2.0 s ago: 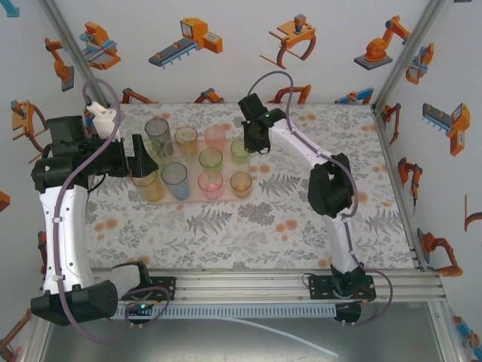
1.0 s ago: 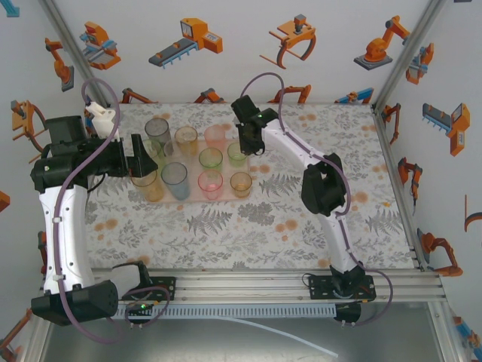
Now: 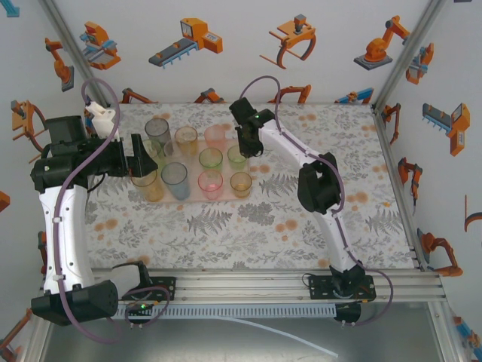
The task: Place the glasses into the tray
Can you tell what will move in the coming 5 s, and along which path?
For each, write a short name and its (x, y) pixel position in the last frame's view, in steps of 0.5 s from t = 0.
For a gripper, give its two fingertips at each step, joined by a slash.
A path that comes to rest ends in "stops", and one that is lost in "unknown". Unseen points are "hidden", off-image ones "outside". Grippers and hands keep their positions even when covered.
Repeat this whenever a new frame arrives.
robot's left gripper: (124, 151)/(151, 153) (124, 151)/(151, 153) (125, 151)/(151, 153) (125, 151)/(151, 153) (124, 146)/(150, 147) (119, 145)/(147, 147) (97, 150)/(127, 145) (91, 151)/(118, 142) (93, 151)/(121, 144) stops
robot's right gripper: (248, 146)/(250, 146) (247, 146)/(249, 146) (246, 147)/(249, 146) (245, 147)/(250, 147) (244, 145)/(251, 144) (247, 141)/(254, 140) (251, 128)/(258, 128) (265, 156)/(272, 156) (256, 158)/(263, 159) (253, 162)/(260, 163) (251, 165)/(257, 166)

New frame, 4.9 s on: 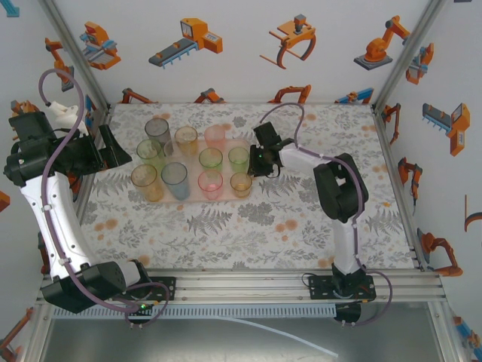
short green glass: (239, 159) (238, 159) (239, 159) (239, 159) (240, 159) (240, 159) (243, 159) (251, 161) (259, 163) (266, 165) (268, 165)
translucent pink tray: (200, 170) (200, 170) (200, 170) (200, 170) (200, 170) (201, 170) (205, 171) (212, 172) (220, 173) (227, 175) (229, 176)
short green glass: (211, 160) (211, 160) (211, 160) (211, 160) (212, 160) (212, 160) (215, 161) (223, 162) (231, 163) (238, 165) (240, 166)
short amber glass: (241, 184) (241, 184) (241, 184) (241, 184) (242, 184) (243, 184) (246, 184) (254, 187) (262, 189) (269, 191) (270, 192)
bright pink glass: (211, 184) (211, 184) (211, 184) (211, 184) (212, 184) (212, 184) (215, 184) (223, 186) (231, 188) (238, 189) (240, 190)
pale pink glass: (215, 138) (215, 138) (215, 138) (215, 138) (216, 138) (216, 138) (218, 138) (227, 140) (236, 141) (243, 143) (246, 144)
pale amber glass: (187, 141) (187, 141) (187, 141) (187, 141) (187, 141) (188, 141) (190, 142) (199, 143) (207, 143) (214, 144) (216, 145)
tall gray glass: (160, 136) (160, 136) (160, 136) (160, 136) (160, 136) (161, 136) (162, 137) (171, 138) (180, 138) (187, 139) (189, 139)
tall green glass: (152, 156) (152, 156) (152, 156) (152, 156) (153, 156) (153, 157) (156, 158) (164, 158) (173, 159) (180, 159) (182, 159)
tall amber glass: (148, 183) (148, 183) (148, 183) (148, 183) (148, 183) (149, 183) (152, 184) (160, 185) (168, 185) (175, 186) (177, 186)
tall blue glass: (175, 180) (175, 180) (175, 180) (175, 180) (177, 181) (178, 181) (181, 181) (189, 182) (197, 183) (204, 184) (206, 185)
clear glass: (178, 155) (178, 155) (178, 155) (178, 155) (178, 155) (179, 155) (181, 155) (189, 156) (198, 156) (205, 157) (207, 158)
robot's right gripper: (252, 165)/(258, 166) (251, 164)/(256, 165) (252, 164)/(255, 165) (252, 164)/(254, 165) (253, 165)/(253, 165) (254, 164)/(254, 164) (259, 164)/(259, 164) (265, 164)/(265, 164) (275, 168)/(275, 168) (282, 171)/(282, 171) (283, 172)/(284, 172)

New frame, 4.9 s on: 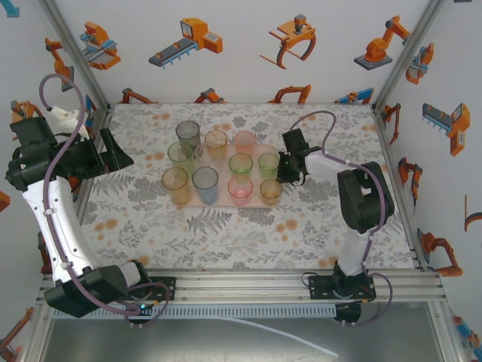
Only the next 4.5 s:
robot's left gripper: (97, 157)/(124, 150) (98, 157)/(124, 150) (98, 157)/(124, 150) (96, 157)/(123, 150) (89, 165)/(116, 153) (104, 179)/(125, 166) (124, 180)/(145, 171) (130, 179)/(153, 173) (129, 172)/(153, 167) (132, 173)/(156, 169)
robot's right gripper: (283, 172)/(283, 172) (282, 171)/(286, 172) (286, 168)/(291, 169) (302, 163)/(308, 165) (329, 131)/(355, 142) (332, 161)/(360, 168) (329, 173)/(355, 178) (326, 172)/(351, 176) (326, 173)/(351, 177) (324, 170)/(348, 173)

